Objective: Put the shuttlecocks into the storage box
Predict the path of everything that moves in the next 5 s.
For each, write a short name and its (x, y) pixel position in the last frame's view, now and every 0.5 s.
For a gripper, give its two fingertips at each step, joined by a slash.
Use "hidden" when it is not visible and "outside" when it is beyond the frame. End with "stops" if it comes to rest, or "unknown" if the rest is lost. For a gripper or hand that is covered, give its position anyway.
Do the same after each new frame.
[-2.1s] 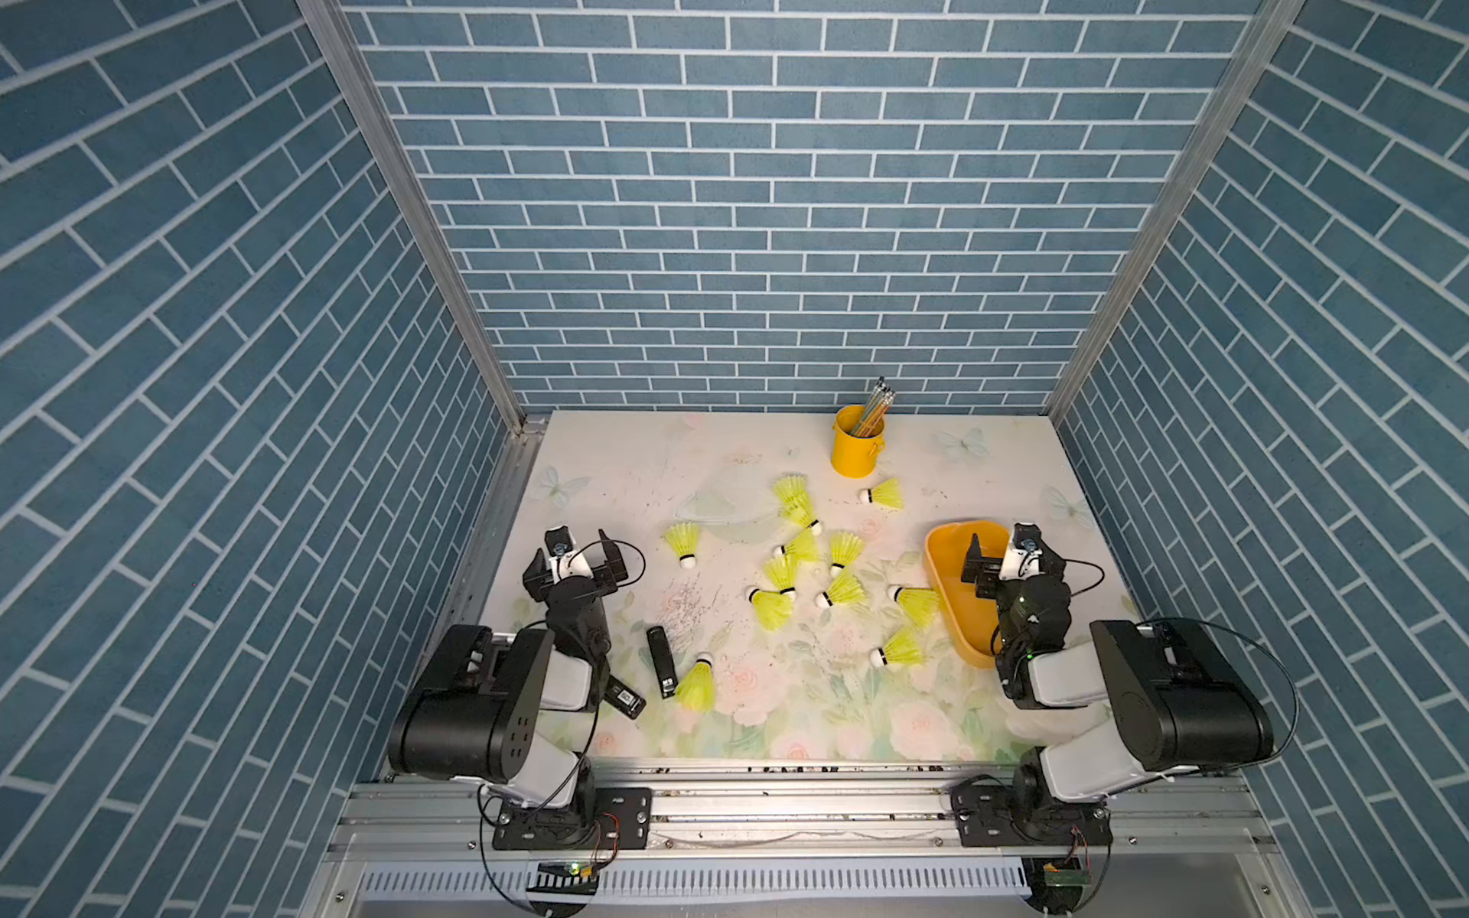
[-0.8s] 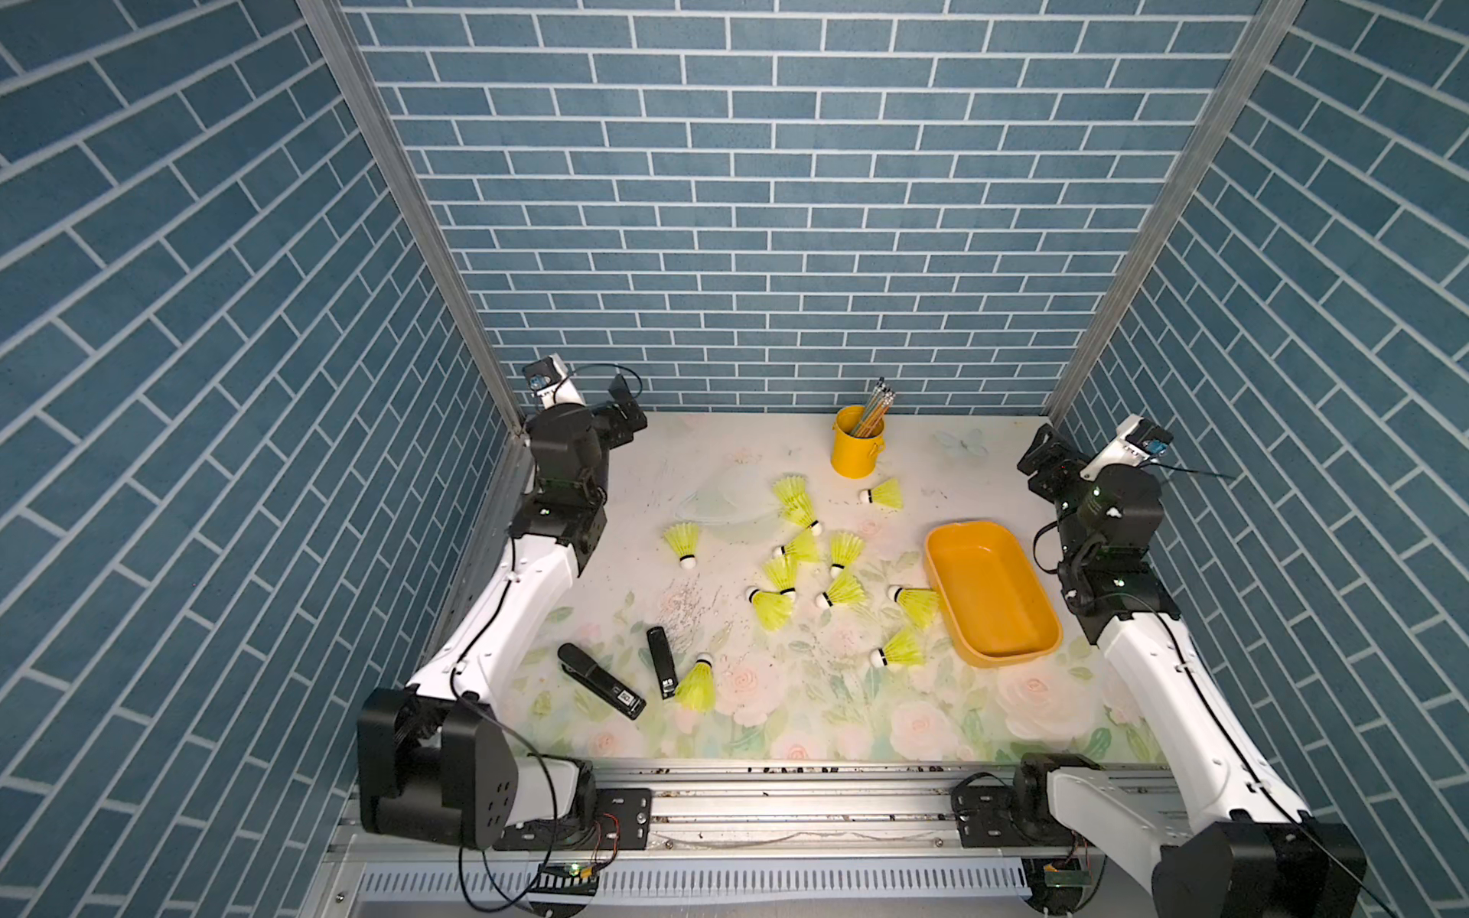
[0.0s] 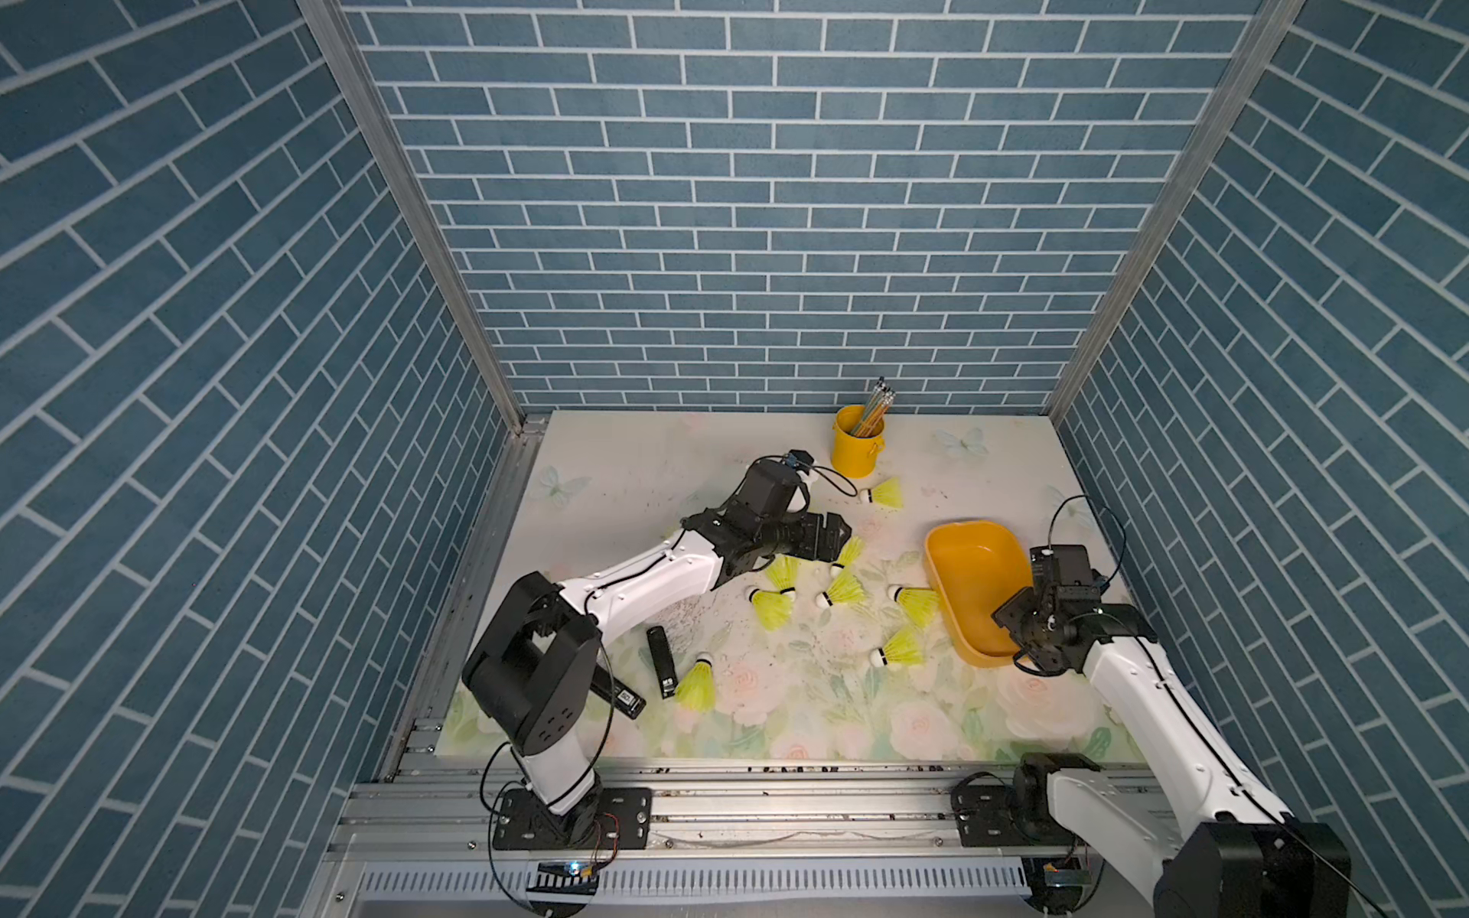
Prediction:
orange storage box: (992, 592) (992, 592) (992, 592) (988, 593) (990, 575) (962, 557) (876, 568) (843, 623) (833, 670) (823, 688) (815, 687)
yellow shuttlecock: (897, 649) (897, 649) (897, 649) (897, 649) (866, 666) (841, 703) (866, 752) hidden hidden hidden (939, 728)
yellow shuttlecock: (914, 601) (914, 601) (914, 601) (912, 605) (896, 609) (879, 610) hidden hidden (904, 615) stops
robot's left gripper: (805, 524)/(850, 532) (831, 539)/(876, 552) (856, 559)/(900, 578) (874, 576)/(913, 596) (873, 574)/(912, 595) (862, 562)/(904, 580) (770, 557)/(814, 563) (704, 597)/(747, 594) (712, 610)/(754, 607) stops
robot's right gripper: (1006, 615)/(1035, 647) (1020, 611)/(1046, 644) (1019, 641)/(1045, 679) (1014, 651)/(1027, 672) (1029, 647)/(1032, 651) (1045, 594)/(1049, 598) (949, 585)/(953, 586) (881, 693)/(885, 693) (894, 718)/(907, 720) (892, 692)/(897, 693) (885, 692)/(918, 698)

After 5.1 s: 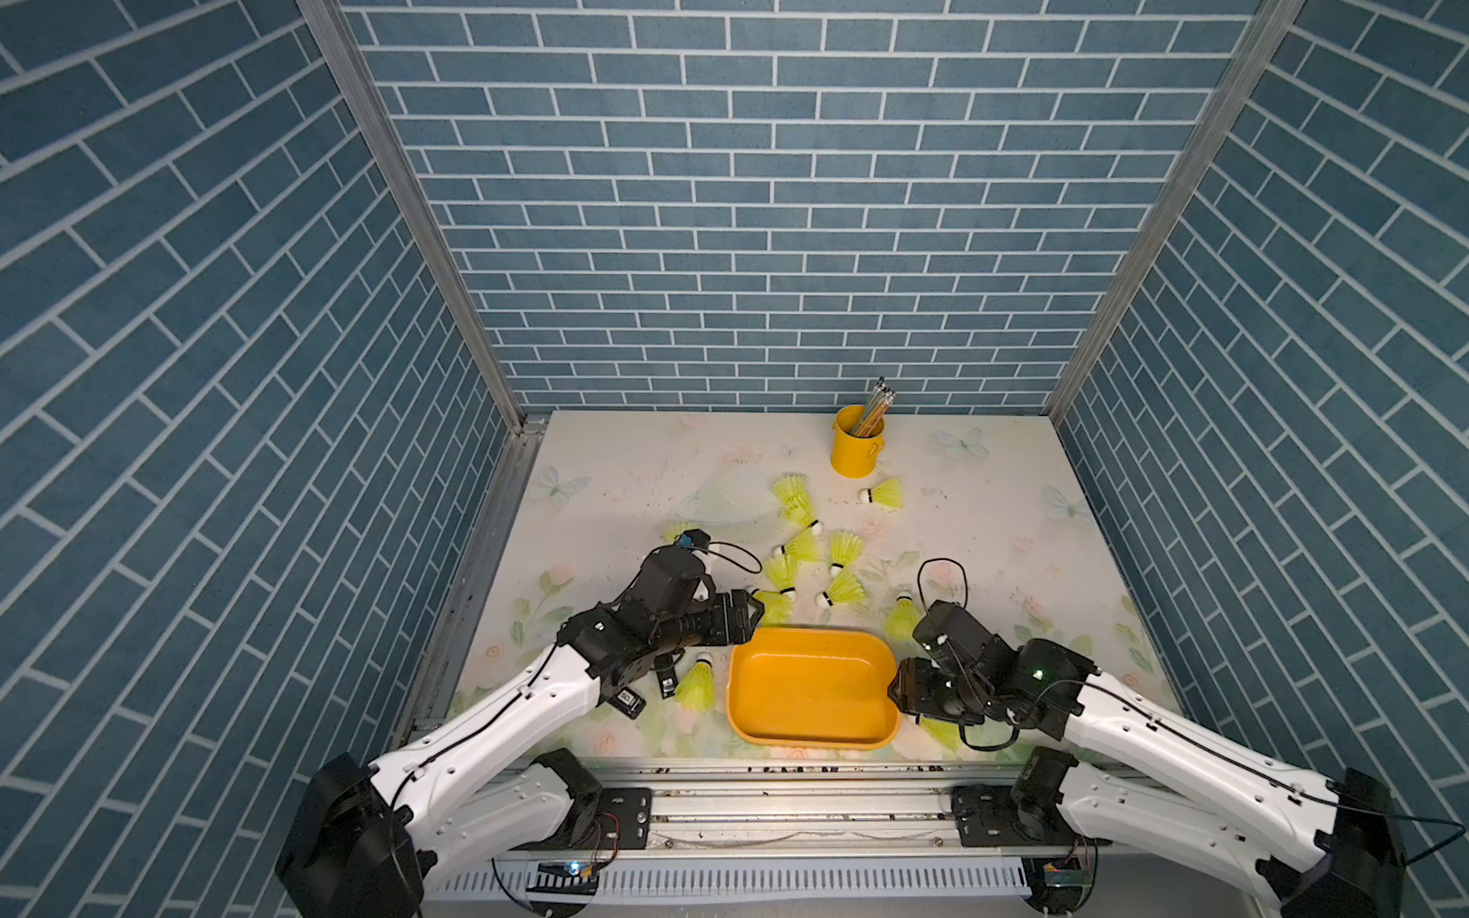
robot's left gripper: (721, 611)/(763, 610) (753, 628)/(795, 634) (769, 631)/(810, 640) (791, 645)/(830, 659) (797, 646)/(835, 661) (796, 645)/(835, 660) (800, 638)/(840, 650) (785, 641)/(827, 646) (772, 666)/(814, 670) stops
robot's right gripper: (890, 692)/(923, 699) (914, 703)/(940, 736) (919, 699)/(939, 746) (911, 692)/(925, 731) (911, 690)/(919, 715) (922, 688)/(928, 707) (924, 614)/(937, 627) (855, 657)/(872, 661) (849, 685)/(866, 687) (849, 696)/(867, 697) (856, 708)/(874, 708)

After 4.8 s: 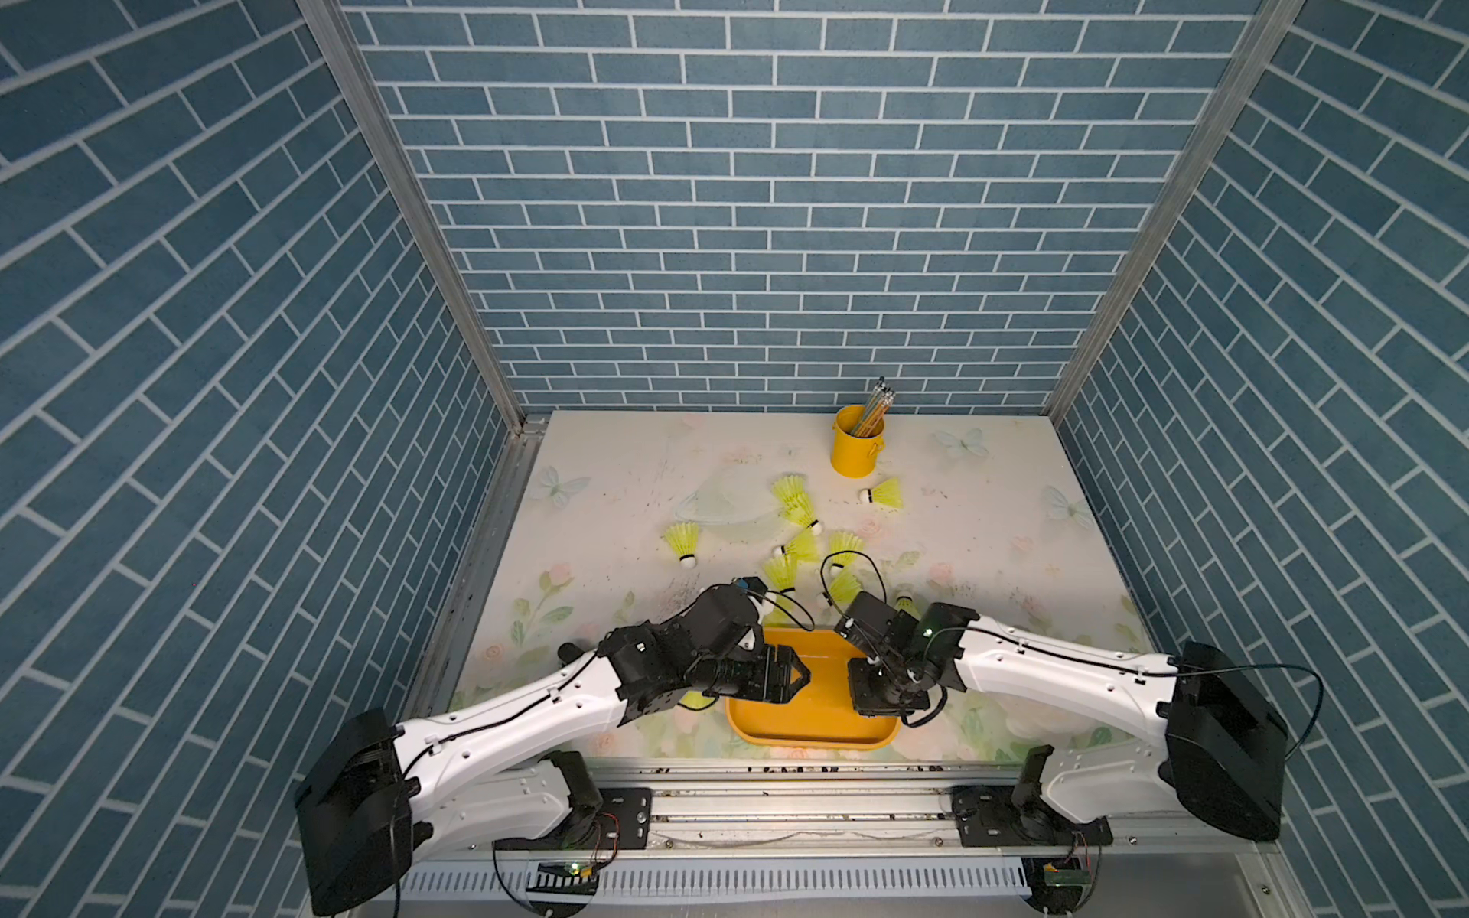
robot's left gripper: (767, 675)/(809, 679) (766, 673)/(808, 677) (764, 671)/(807, 675) (761, 647)/(805, 650) (678, 582)/(722, 571) (657, 576)/(694, 564) (664, 573)/(696, 564) (672, 562)/(698, 556) (675, 558)/(692, 555) (681, 557)/(697, 555) (730, 607)/(747, 607)
robot's right gripper: (856, 706)/(873, 706) (855, 709)/(873, 709) (845, 701)/(872, 701) (835, 662)/(864, 663) (776, 571)/(825, 569) (757, 538)/(806, 537) (745, 530)/(788, 531) (736, 521)/(774, 524) (734, 521)/(770, 526) (752, 533)/(787, 538) (782, 582)/(820, 584)

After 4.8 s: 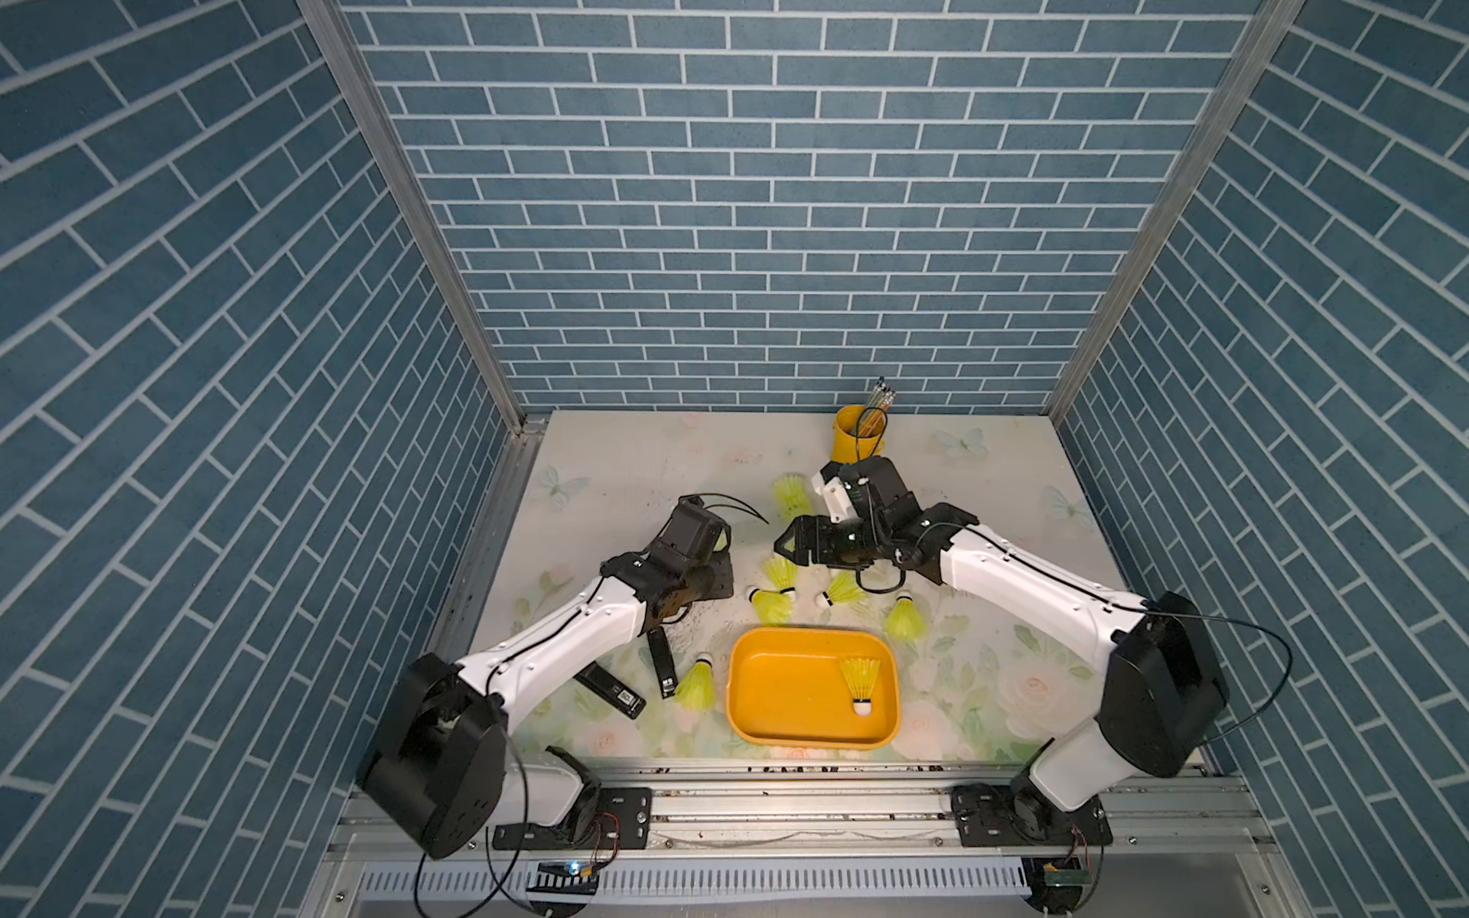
robot's left gripper: (709, 574)/(726, 572) (752, 669)/(770, 669) (754, 697)/(773, 696) (760, 697)/(780, 696) (748, 698)/(777, 697) (749, 692)/(781, 692) (750, 679)/(789, 678) (743, 668)/(786, 665) (721, 648)/(764, 643) (697, 624)/(737, 617) (712, 599)/(752, 597)
robot's right gripper: (775, 548)/(812, 552) (816, 611)/(856, 616) (828, 645)/(867, 651) (833, 651)/(872, 657) (837, 662)/(877, 669) (844, 668)/(883, 675) (852, 632)/(892, 642) (860, 596)/(900, 611) (851, 589)/(893, 603) (849, 598)/(888, 606) (876, 591)/(917, 597)

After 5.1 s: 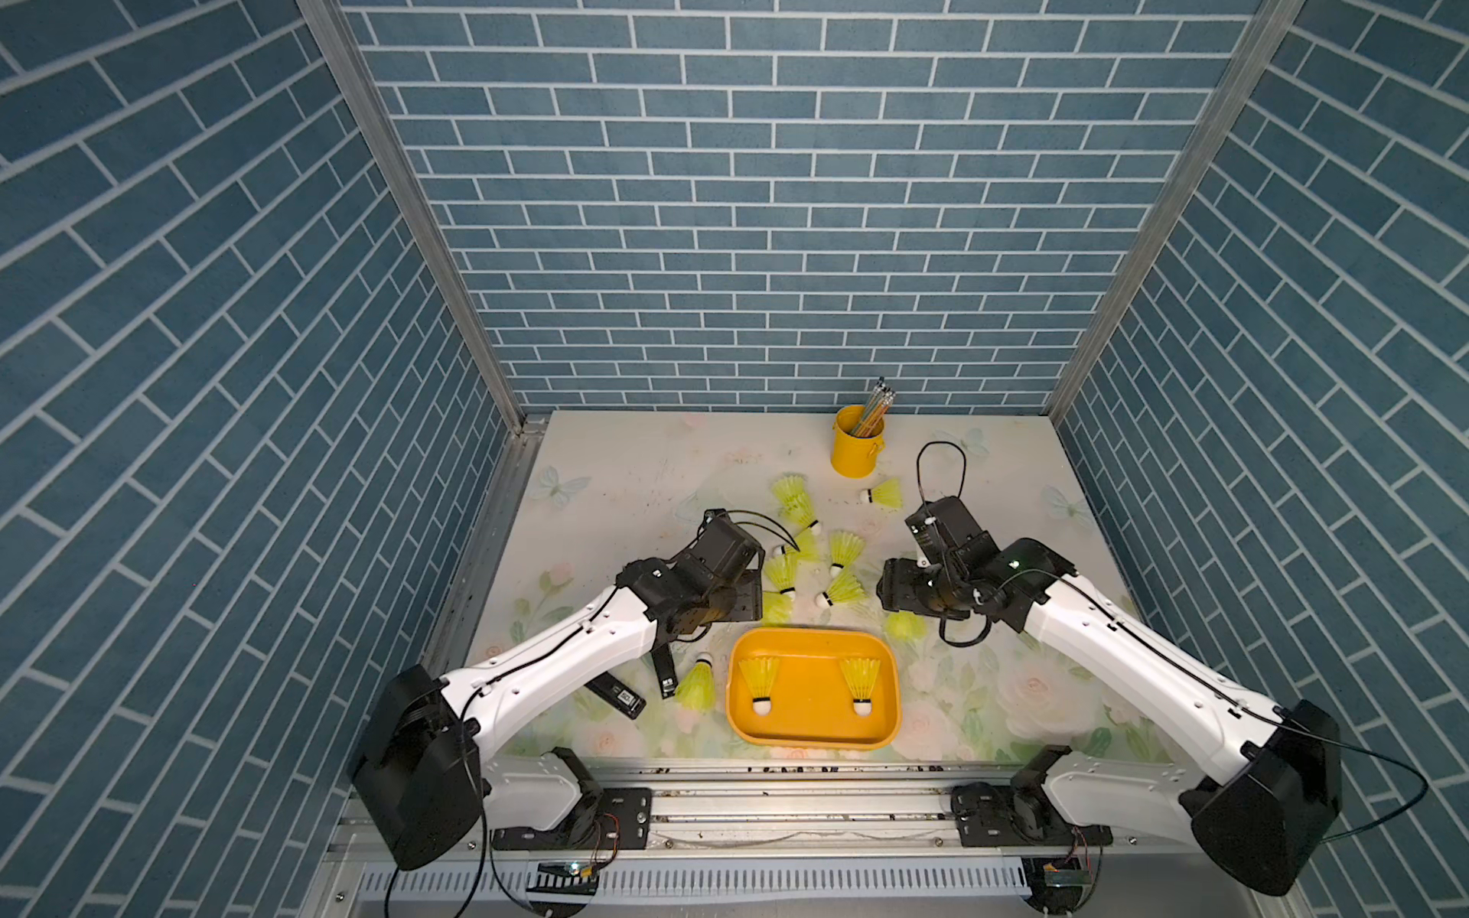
yellow shuttlecock: (842, 551) (842, 551) hidden hidden hidden hidden hidden hidden (831, 594) hidden hidden
robot's left gripper: (717, 594)/(758, 592) (727, 563)/(774, 565) (730, 548)/(783, 550) (732, 551)/(785, 553) (739, 562)/(789, 563) (737, 568)/(784, 564) (741, 566)/(787, 562) (743, 560)/(788, 557) (738, 608)/(786, 609) (731, 667)/(782, 671) (730, 668)/(782, 672)
robot's right gripper: (878, 590)/(919, 595) (854, 569)/(890, 573) (832, 550)/(863, 555) (829, 556)/(854, 560) (830, 563)/(851, 566) (832, 565)/(847, 568) (839, 560)/(854, 562) (849, 536)/(864, 539) (825, 633)/(841, 632) (815, 700)/(831, 698) (813, 709)/(828, 708)

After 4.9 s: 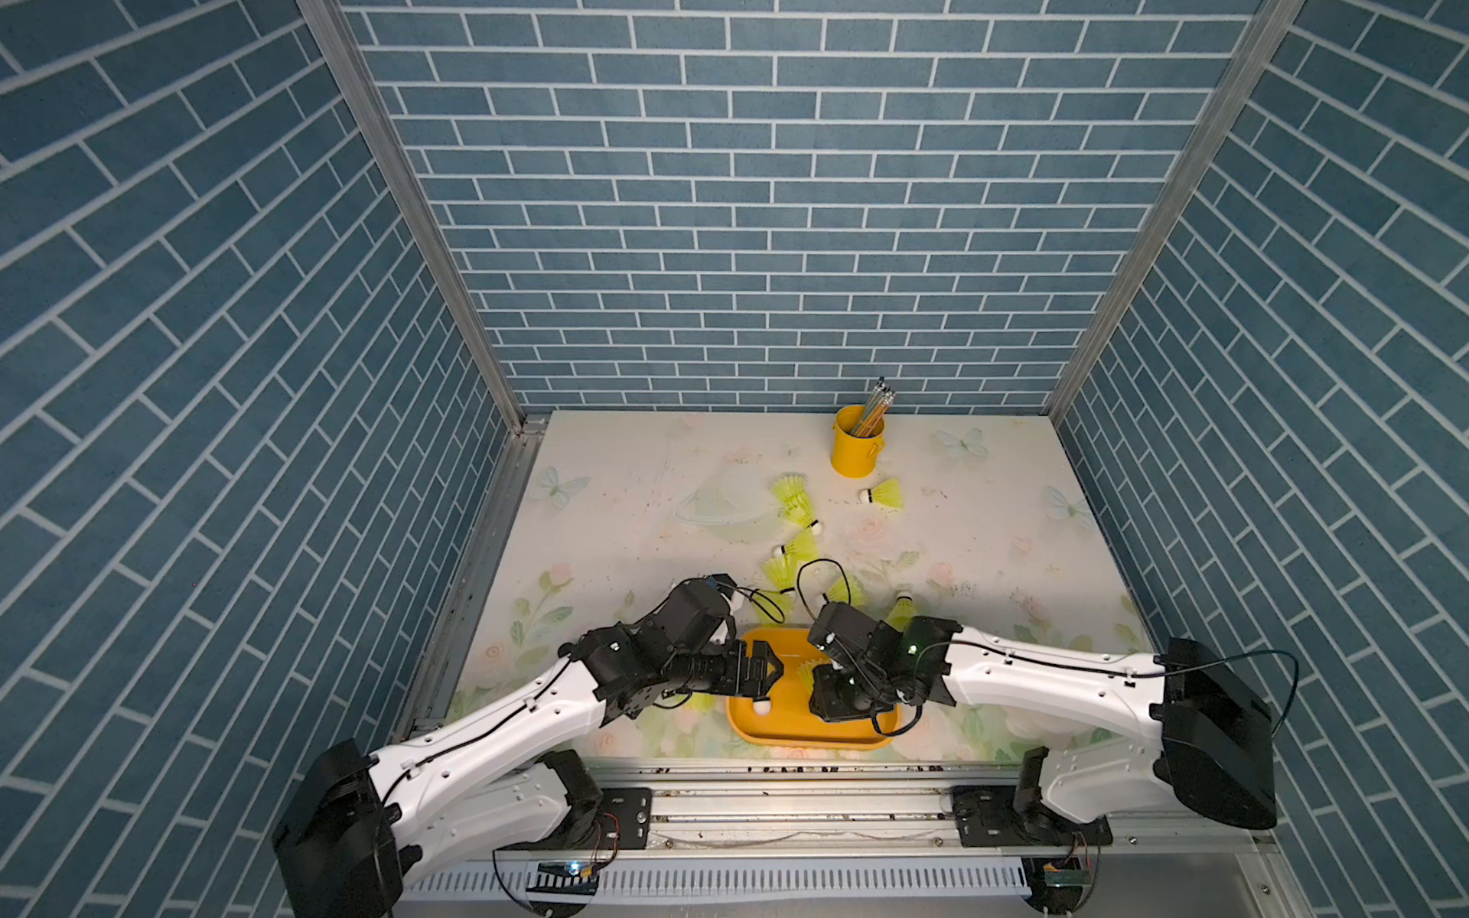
robot's left gripper: (730, 668)/(782, 672) (729, 672)/(780, 678) (728, 677)/(779, 684) (728, 677)/(779, 684) (728, 677)/(779, 684) (728, 664)/(780, 671) (732, 624)/(782, 624) (748, 587)/(794, 582) (767, 580)/(802, 576) (777, 585)/(804, 583) (779, 587)/(800, 587)
robot's right gripper: (812, 708)/(828, 706) (817, 707)/(832, 706) (822, 703)/(838, 703) (820, 700)/(841, 701) (817, 699)/(843, 700) (817, 696)/(847, 697) (813, 673)/(845, 675) (835, 567)/(883, 576) (856, 557)/(904, 571) (854, 566)/(899, 580) (866, 564)/(907, 582)

